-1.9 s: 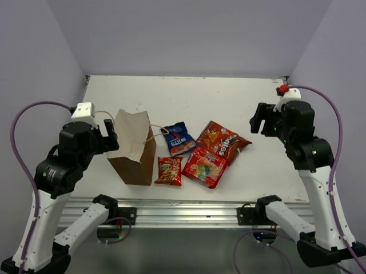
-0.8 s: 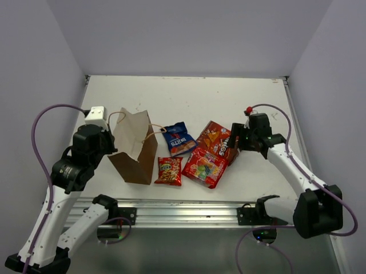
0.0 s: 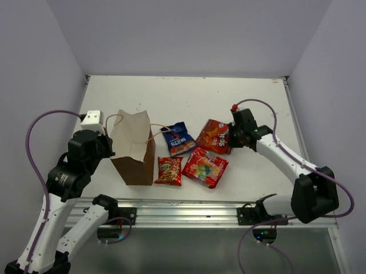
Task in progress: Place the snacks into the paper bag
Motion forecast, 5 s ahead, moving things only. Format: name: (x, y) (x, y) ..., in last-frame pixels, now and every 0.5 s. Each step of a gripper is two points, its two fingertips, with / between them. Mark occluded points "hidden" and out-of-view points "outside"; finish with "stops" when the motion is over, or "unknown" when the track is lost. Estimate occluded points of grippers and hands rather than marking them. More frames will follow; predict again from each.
red Doritos bag: (217, 137) (178, 67) (136, 123) (144, 135) (137, 144) (133, 147) (131, 143) (132, 145) (136, 146) stops
robot's right gripper: (228, 144)/(229, 144) (187, 77)/(188, 76) (148, 129)/(149, 128) (156, 141)/(156, 141) (143, 166)/(143, 166) (129, 153)/(129, 152) (123, 142)/(123, 142) (117, 145)/(133, 126) (171, 145)/(192, 129) (190, 180)/(205, 166) (205, 166)/(206, 165)

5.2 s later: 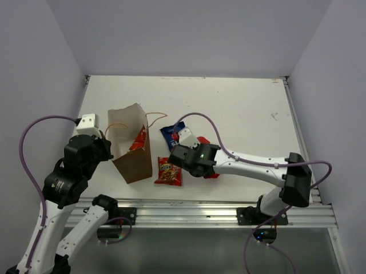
brown paper bag: (131, 143) (131, 143) (132, 144) (133, 146) (134, 146) (134, 146) (135, 146) (134, 146) (135, 147) stops
red candy pouch: (204, 158) (147, 99) (121, 122) (128, 138) (128, 147) (128, 147) (129, 148) stops
small red snack packet: (169, 171) (169, 171) (169, 171) (169, 171) (169, 171) (169, 171) (169, 168) (155, 136) (131, 119) (141, 144) (146, 143)
robot's right gripper: (204, 157)/(205, 156) (155, 79)/(158, 77) (126, 130)/(128, 128) (124, 142)/(140, 129) (154, 150)/(176, 133) (162, 182)/(179, 168) (169, 180)/(175, 176) (162, 143)/(163, 142) (128, 139)/(130, 138) (136, 125)/(159, 108) (188, 124)/(208, 117)

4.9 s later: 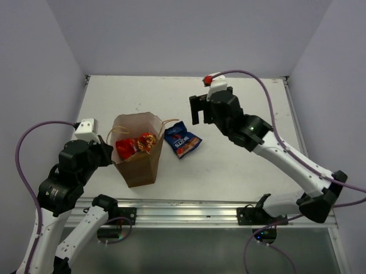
brown paper bag: (137, 148) (137, 148) (137, 148) (137, 148) (137, 148) (137, 149) (137, 149) (143, 144) (153, 137) (174, 145) (188, 151)
red candy pouch: (129, 150) (129, 150) (129, 150) (129, 150) (129, 150) (129, 150) (129, 150) (136, 145) (146, 137) (167, 144) (182, 151)
blue Burts crisp bag: (182, 139) (182, 139) (186, 135) (150, 91) (134, 123) (134, 134) (136, 134) (144, 129) (154, 122) (176, 132) (190, 140)
robot's left gripper: (112, 146)/(112, 146) (113, 145)/(113, 145) (112, 145)/(112, 145) (112, 145)/(112, 145) (112, 145)/(112, 145) (113, 144)/(113, 144) (115, 143)/(115, 143) (116, 143)/(116, 143) (124, 132)/(124, 132) (139, 121)/(139, 121) (184, 147)/(184, 147)
robot's right gripper: (192, 111)/(215, 104) (183, 135)/(201, 129) (194, 140)/(194, 139) (176, 64)/(177, 63) (146, 138)/(146, 138) (136, 132)/(151, 116) (158, 140)/(175, 126) (162, 134)/(163, 133) (178, 130)/(178, 130) (200, 125)/(200, 125) (208, 139)/(208, 139)

